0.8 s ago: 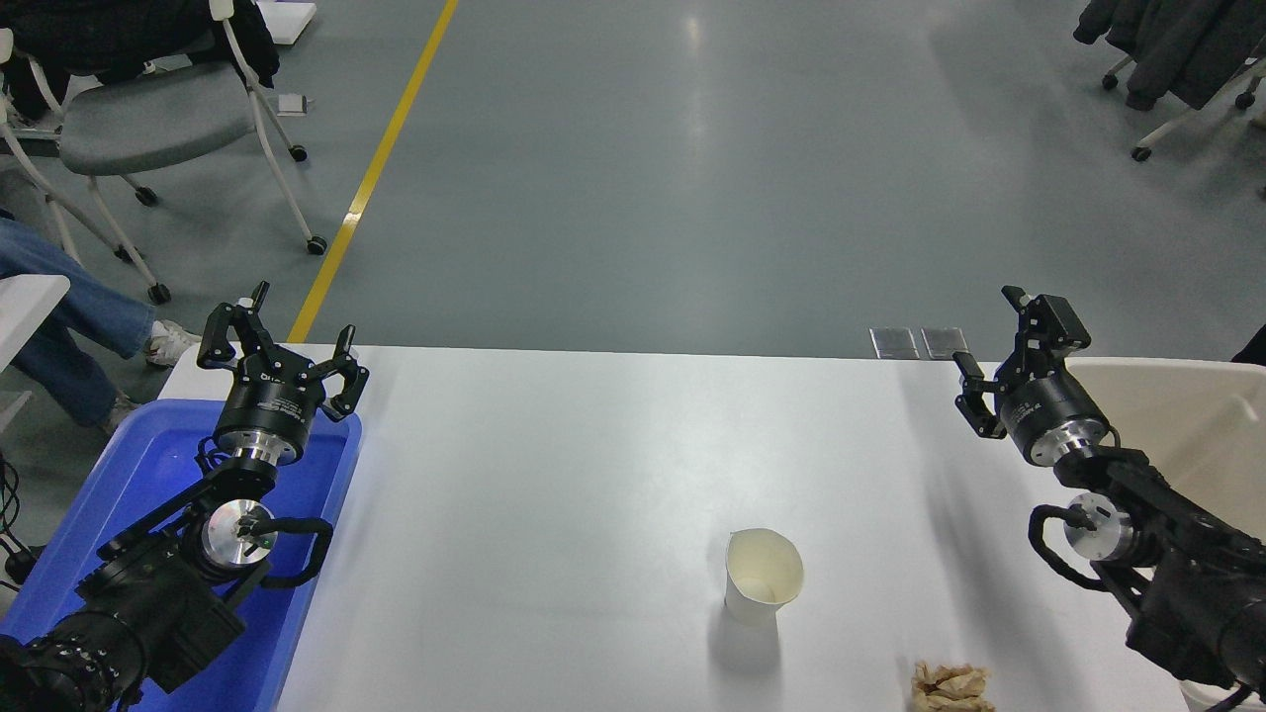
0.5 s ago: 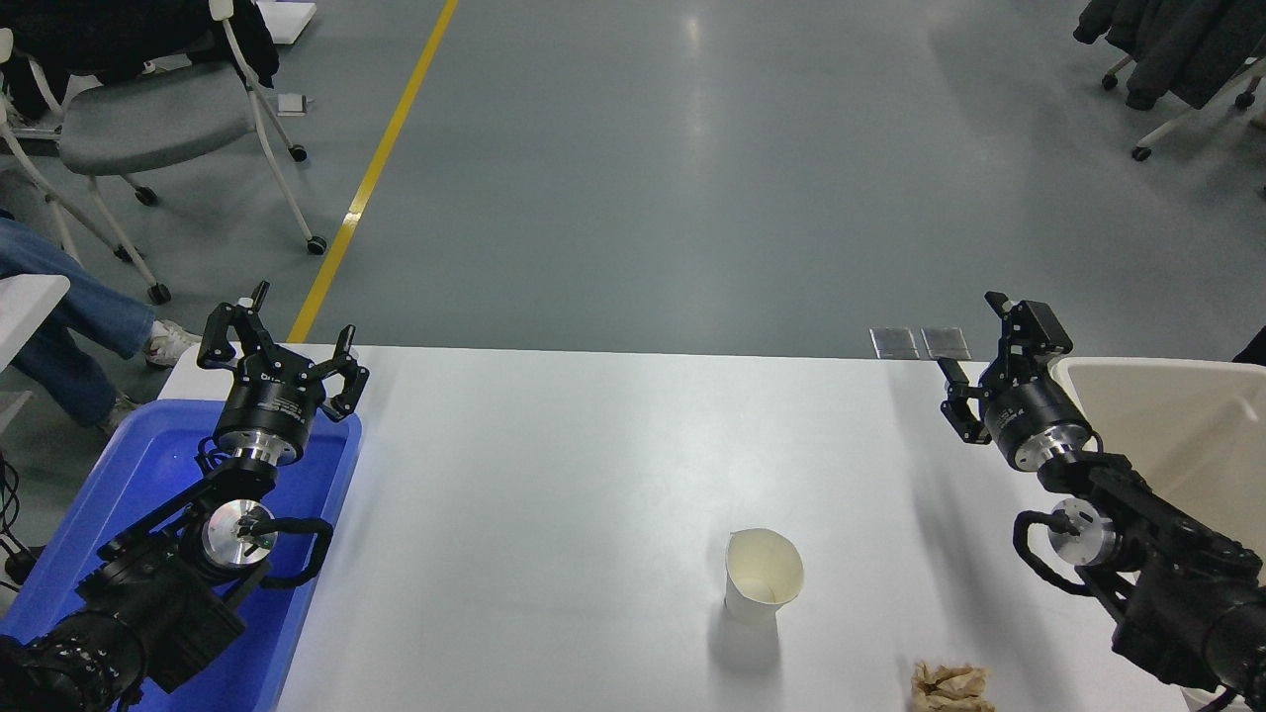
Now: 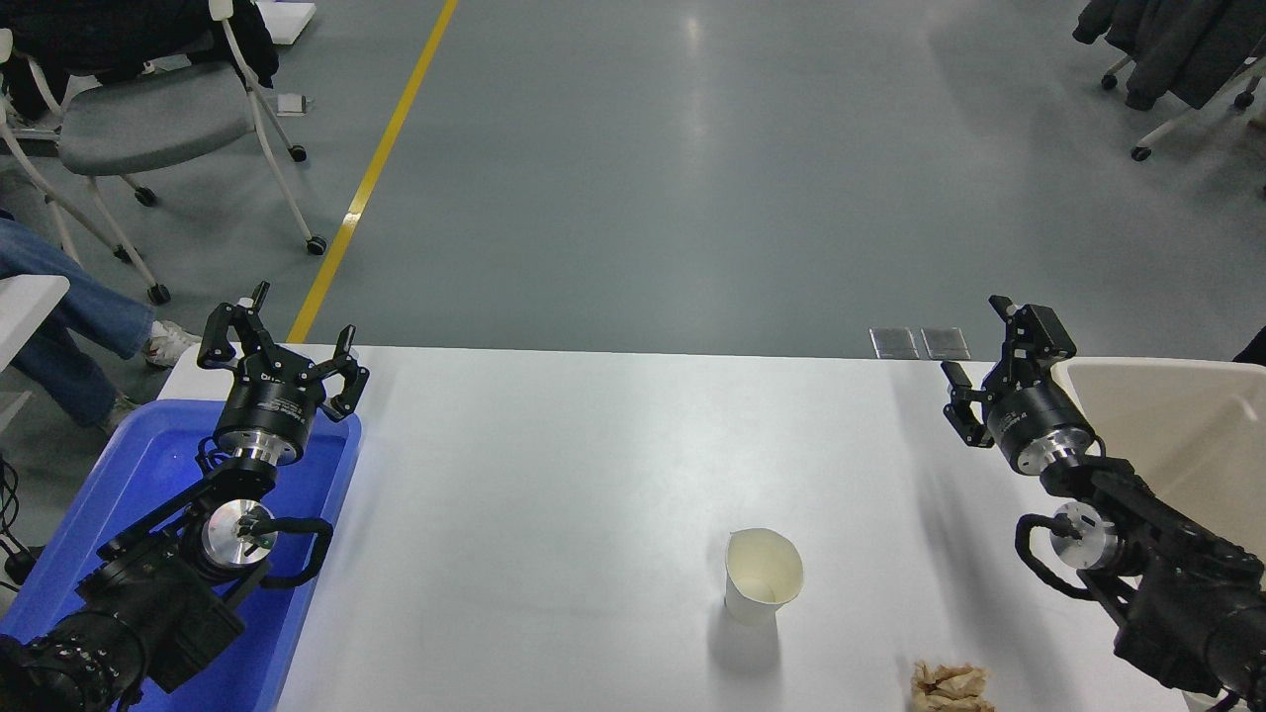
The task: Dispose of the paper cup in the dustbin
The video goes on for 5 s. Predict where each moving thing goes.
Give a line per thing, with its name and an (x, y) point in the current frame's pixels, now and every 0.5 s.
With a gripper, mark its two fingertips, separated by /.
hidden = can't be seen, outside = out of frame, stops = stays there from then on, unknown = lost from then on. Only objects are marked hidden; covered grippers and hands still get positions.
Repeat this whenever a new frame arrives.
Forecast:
white paper cup: (764, 576) (764, 576) (764, 576) (764, 576) (764, 576) (764, 576) (764, 576) (764, 574) (765, 566) (773, 521) (788, 435)
robot's right gripper: (1000, 294)/(955, 353) (982, 285)/(939, 350) (959, 298)/(935, 368) (889, 342)/(908, 406) (807, 444)/(871, 459) (759, 526)/(824, 500) (750, 570)/(807, 531) (764, 555)/(772, 549) (773, 545)/(773, 545) (774, 508)/(774, 508) (803, 396)/(803, 396)

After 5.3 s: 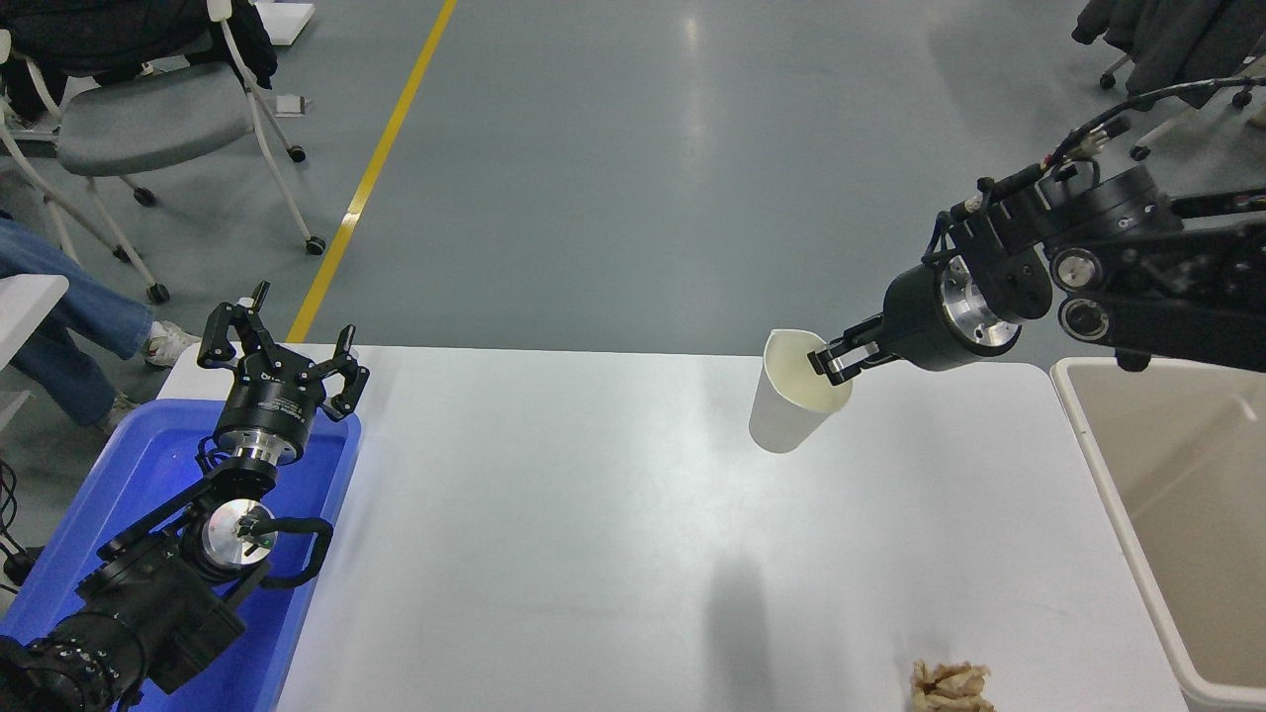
white paper cup: (797, 390) (830, 350) (962, 340) (1164, 356) (1249, 425) (1261, 478) (1262, 513) (1264, 520) hidden hidden hidden
robot's right gripper: (807, 350)/(807, 350) (845, 321)/(845, 321) (1014, 318)/(1014, 318) (1231, 335)/(1231, 335) outside outside outside outside outside outside (1196, 315)/(1173, 390)

